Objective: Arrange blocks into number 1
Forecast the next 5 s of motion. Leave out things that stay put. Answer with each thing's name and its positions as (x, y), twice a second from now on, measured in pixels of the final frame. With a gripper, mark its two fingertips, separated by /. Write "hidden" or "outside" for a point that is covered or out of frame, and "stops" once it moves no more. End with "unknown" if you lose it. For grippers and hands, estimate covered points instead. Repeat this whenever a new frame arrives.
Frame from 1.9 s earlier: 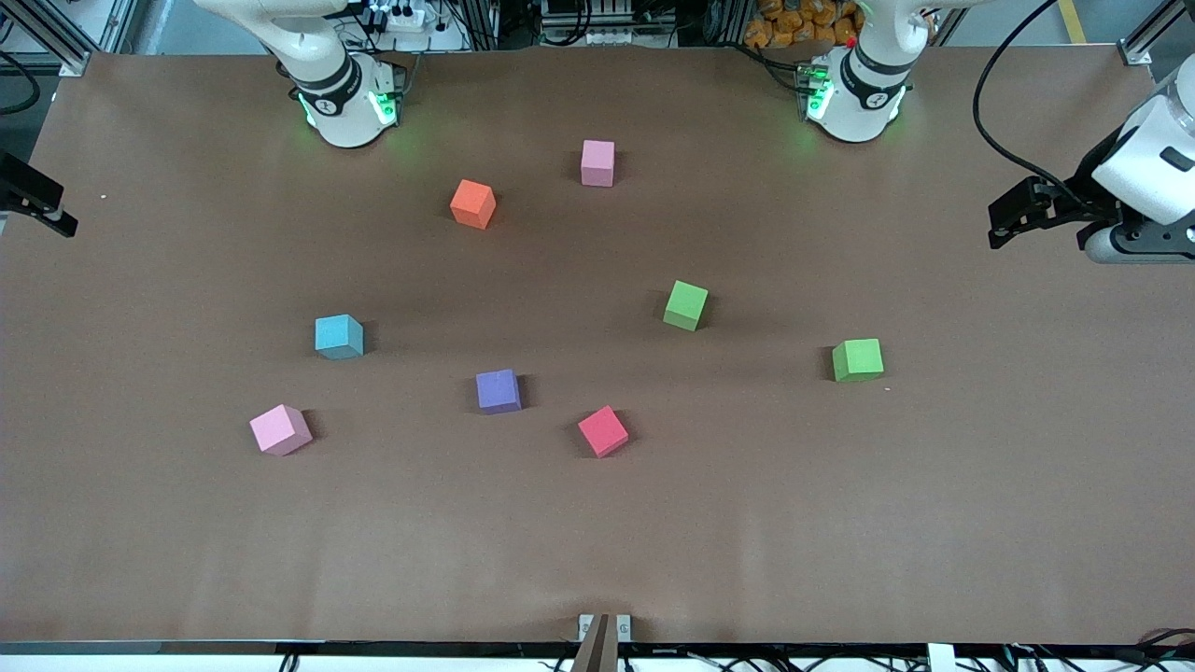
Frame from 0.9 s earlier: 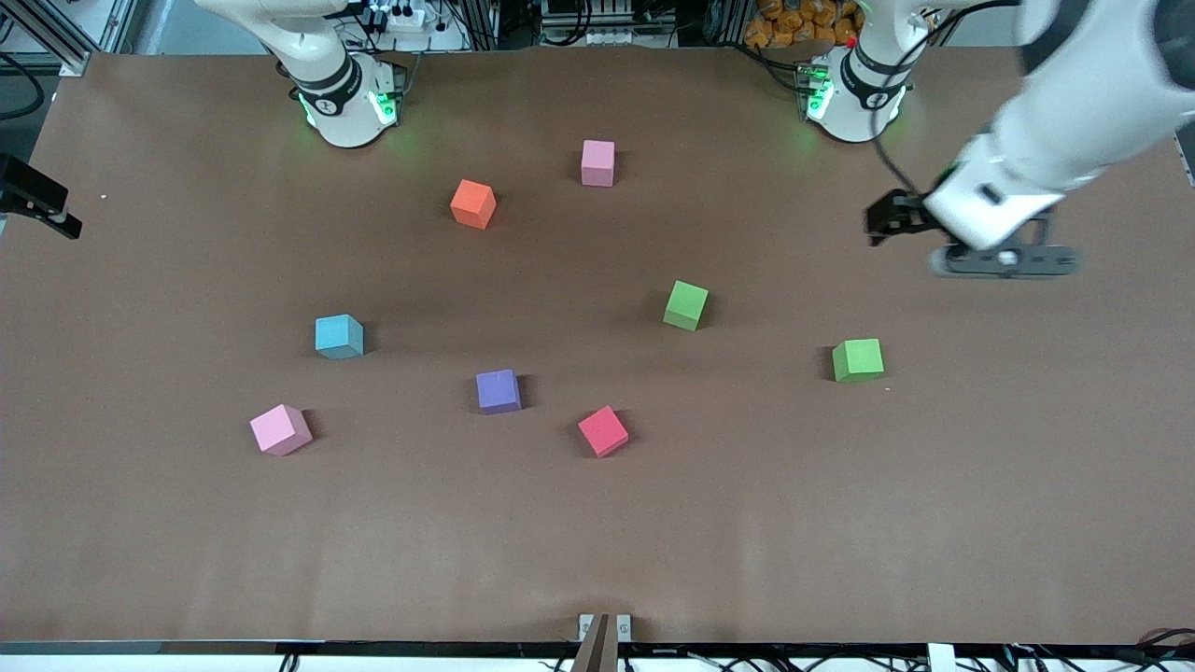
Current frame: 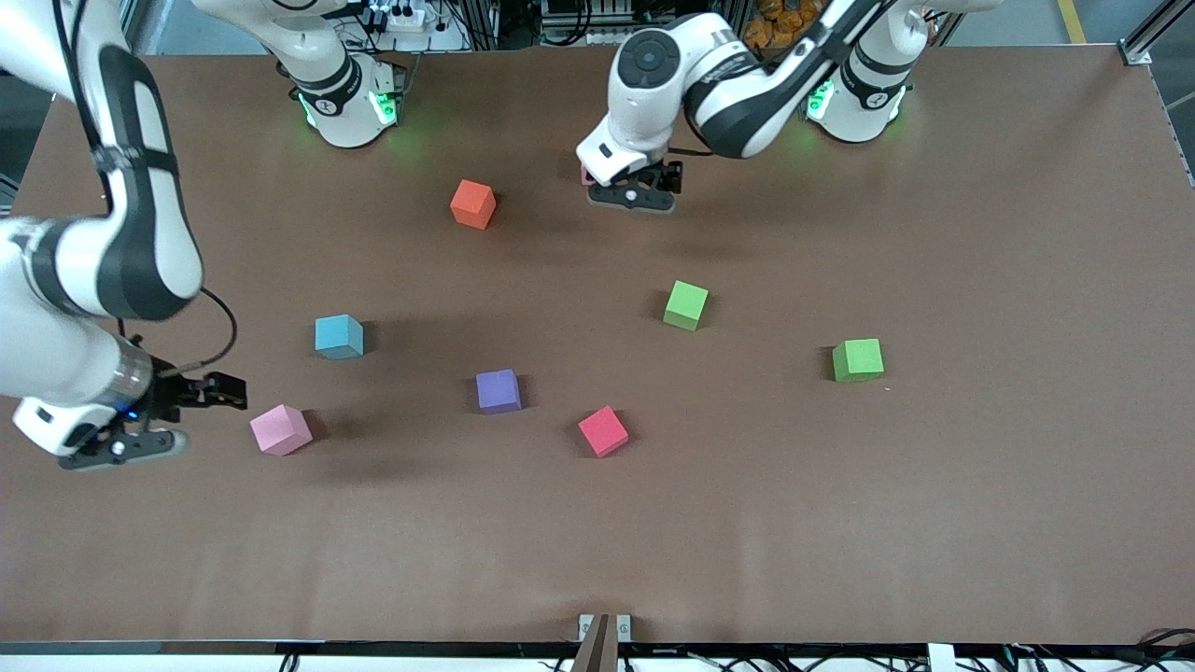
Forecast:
pink block: (280, 429) (280, 429) (282, 429) (284, 429) (285, 431) (294, 424) (314, 406) (338, 379) (355, 367) (367, 366) (388, 369)
robot's left gripper: (605, 187)/(655, 194) (583, 165)/(629, 173) (576, 156)/(620, 165) (571, 156)/(614, 162) (577, 160)/(610, 161) (580, 162)/(607, 159) (575, 156)/(607, 153) (576, 152)/(601, 152) (574, 150)/(604, 152) (571, 161)/(616, 162) (627, 237)/(678, 238)
robot's right gripper: (183, 417)/(244, 405) (219, 434)/(272, 410) (259, 439)/(305, 413) (258, 445)/(303, 419) (275, 439)/(304, 424) (281, 431)/(311, 418) (306, 414)/(335, 402) (329, 380)/(357, 366) (343, 361)/(371, 348) (361, 370)/(391, 360) (368, 373)/(400, 366)

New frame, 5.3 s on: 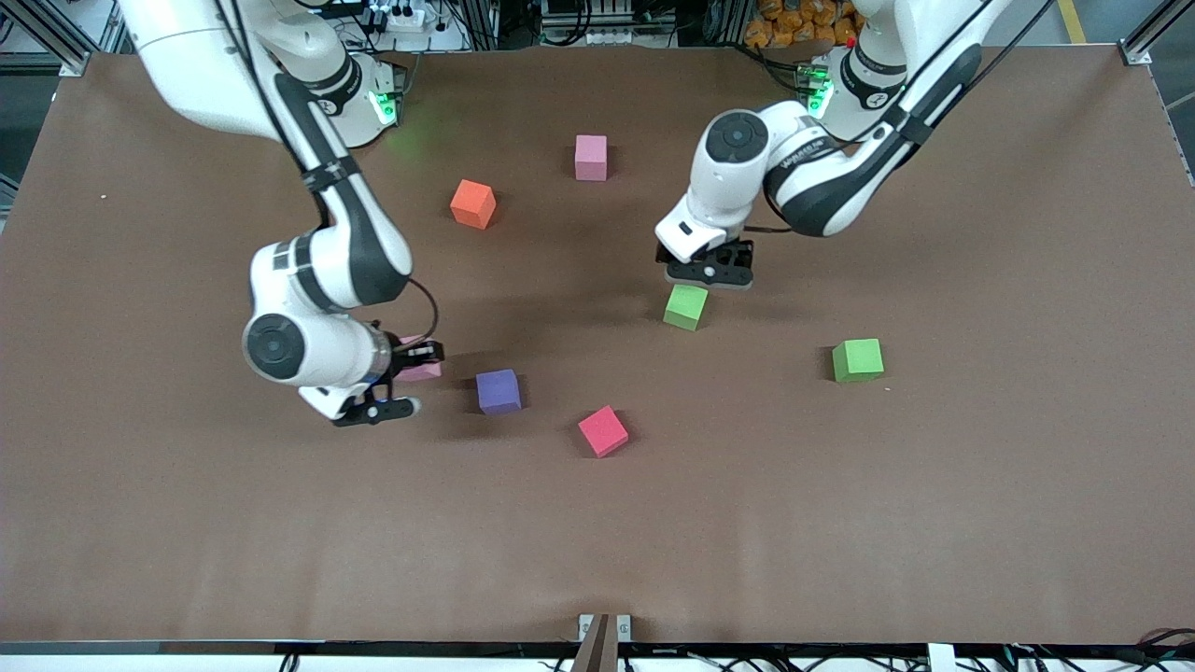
pink block: (416, 360) (481, 304) (546, 248) (584, 208) (583, 192) hidden hidden (586, 187) stops
green block: (685, 304) (685, 304) (685, 304) (685, 304) (685, 304) (685, 304) (692, 311) (696, 315) (689, 299) (677, 280) (626, 243)
robot's left gripper: (671, 270)/(722, 275) (686, 283)/(734, 289) (669, 280)/(716, 292) (672, 288)/(718, 303) (665, 284)/(710, 299) (669, 290)/(709, 304) (679, 300)/(708, 311) (682, 303)/(713, 312) (678, 281)/(709, 288) (664, 267)/(695, 274) (606, 225)/(637, 232)
robot's right gripper: (401, 363)/(433, 358) (487, 318)/(520, 315) (538, 262)/(569, 260) (571, 211)/(600, 210) (570, 203)/(598, 202) (573, 192)/(601, 191) (577, 186)/(605, 185) (571, 181)/(609, 184) (565, 193)/(609, 198) (481, 264)/(529, 270) (355, 328)/(404, 328)

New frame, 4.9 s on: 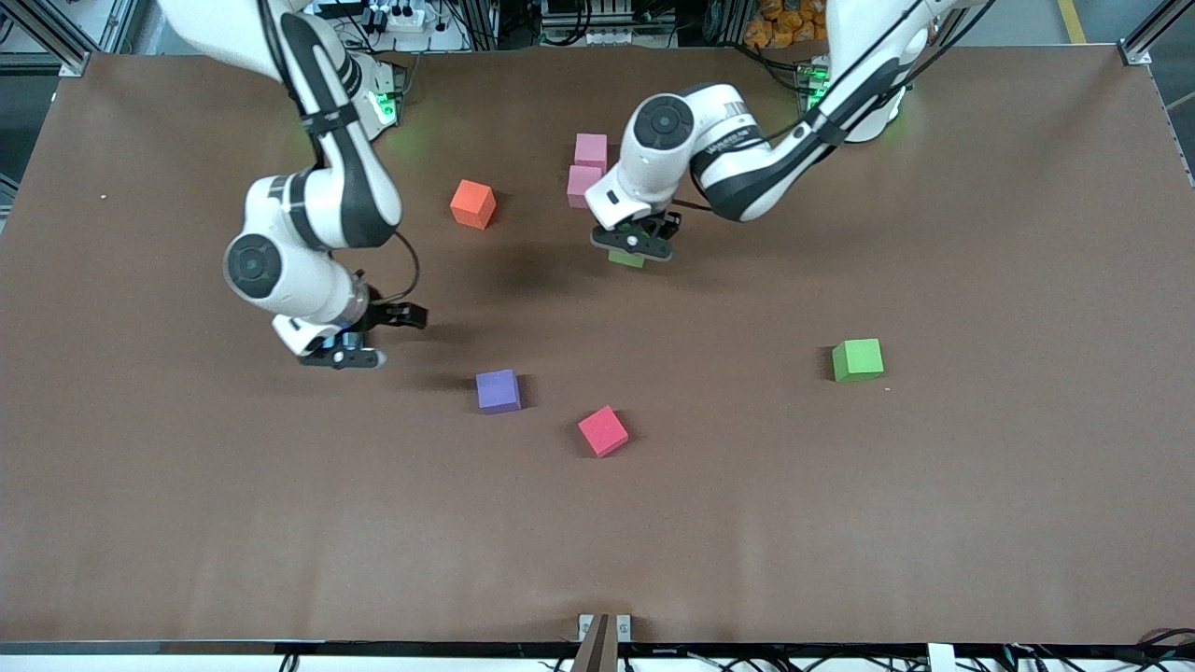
green block: (629, 245) (607, 238) (591, 236) (588, 228) (586, 222) stops
light blue block: (338, 336) (338, 336) (338, 336) (343, 336) (361, 334) (389, 335) (423, 334) (481, 312) (542, 276) (579, 247) (579, 245)
robot's left gripper: (613, 230)/(644, 237) (591, 222)/(622, 228) (575, 225)/(605, 229) (572, 221)/(601, 221) (569, 213)/(598, 214) (569, 212)/(599, 213) (558, 216)/(603, 217) (594, 274)/(643, 267) (711, 329)/(764, 320) (807, 361)/(861, 347) (838, 362)/(893, 355)
robot's right gripper: (371, 323)/(419, 323) (312, 342)/(361, 336) (305, 347)/(352, 338) (313, 344)/(359, 335) (350, 337)/(377, 331) (377, 338)/(405, 330) (404, 340)/(432, 332) (461, 314)/(489, 308) (537, 269)/(566, 266) (566, 245)/(593, 245) (563, 241)/(598, 242)

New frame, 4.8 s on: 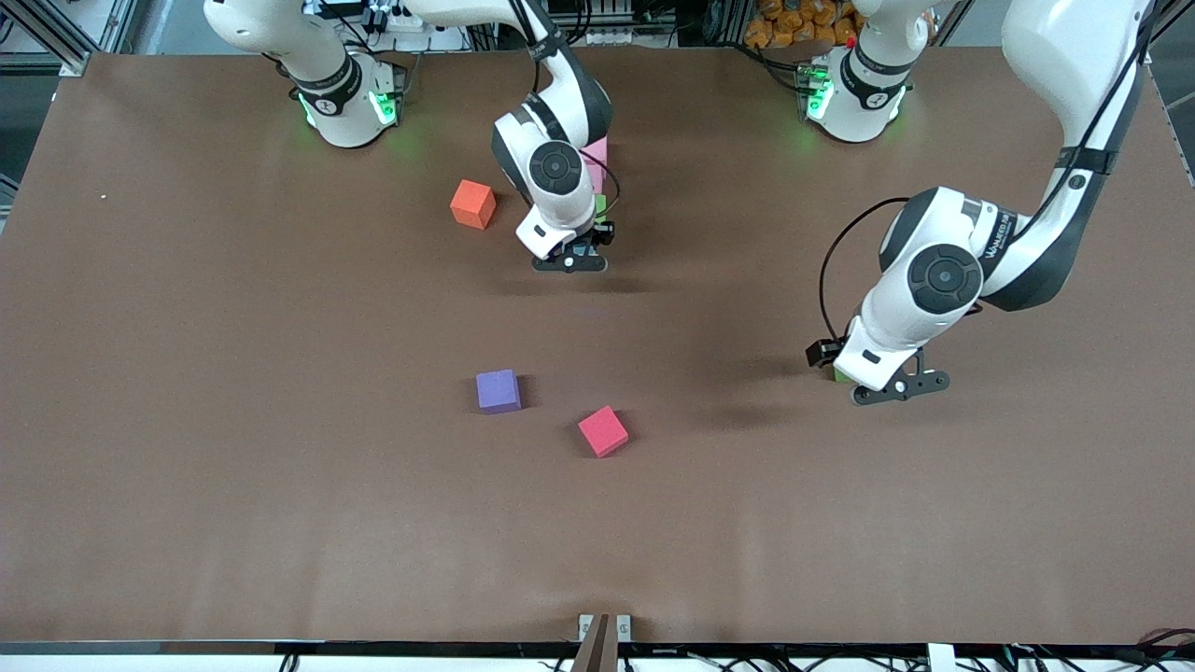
green block: (857, 360) (857, 360) (857, 360) (857, 360) (845, 363) (810, 364) (744, 346) (664, 310) (610, 287) (599, 284) (587, 281)
robot's left gripper: (823, 363)/(878, 352) (854, 359)/(909, 356) (848, 363)/(899, 362) (840, 361)/(889, 360) (840, 361)/(871, 361) (802, 363)/(833, 367) (709, 339)/(739, 342) (620, 292)/(649, 294) (590, 299)/(618, 299) (571, 291)/(599, 291) (566, 280)/(592, 281)
robot's right gripper: (566, 244)/(594, 244) (560, 238)/(605, 239) (514, 276)/(561, 278) (395, 339)/(441, 333) (315, 360)/(360, 352) (242, 363)/(288, 345) (256, 370)/(304, 351) (281, 375)/(327, 359) (263, 361)/(313, 349) (249, 325)/(304, 317) (219, 315)/(279, 307)

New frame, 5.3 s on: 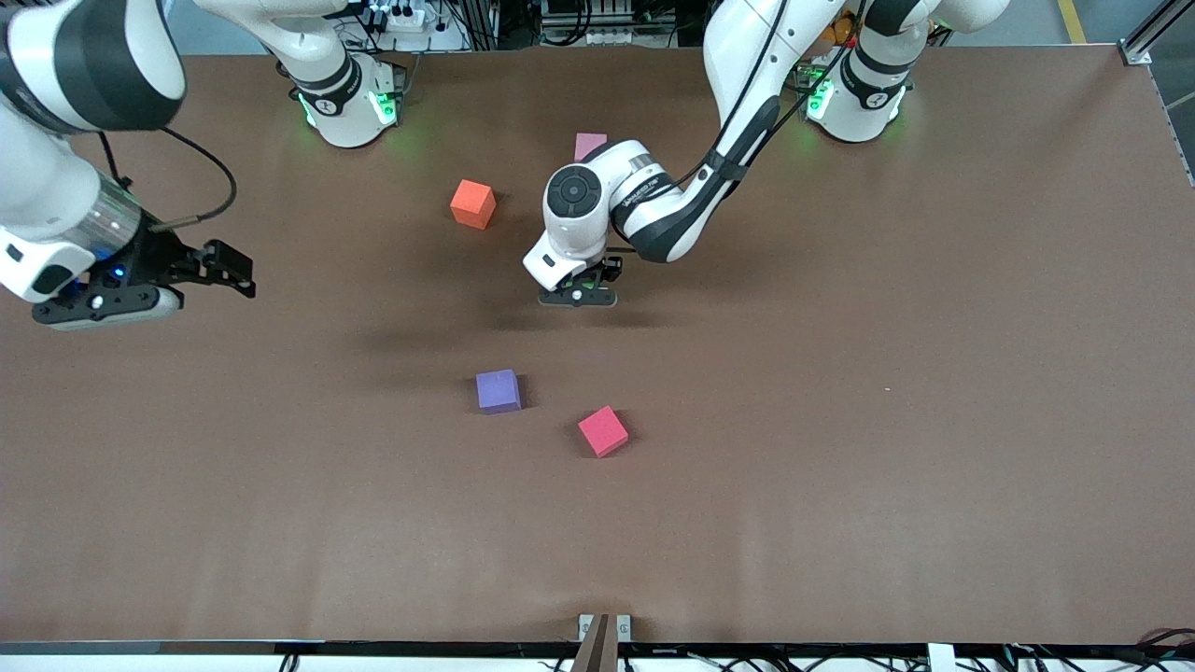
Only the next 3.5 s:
robot's left gripper: (566, 280)/(594, 281) (566, 280)/(593, 281) (563, 275)/(591, 276) (558, 281)/(604, 281) (586, 301)/(641, 296) (728, 310)/(791, 294) (922, 276)/(995, 265) (1010, 220)/(1091, 218)
robot's right gripper: (185, 301)/(251, 291) (116, 251)/(192, 237) (109, 247)/(186, 234) stops

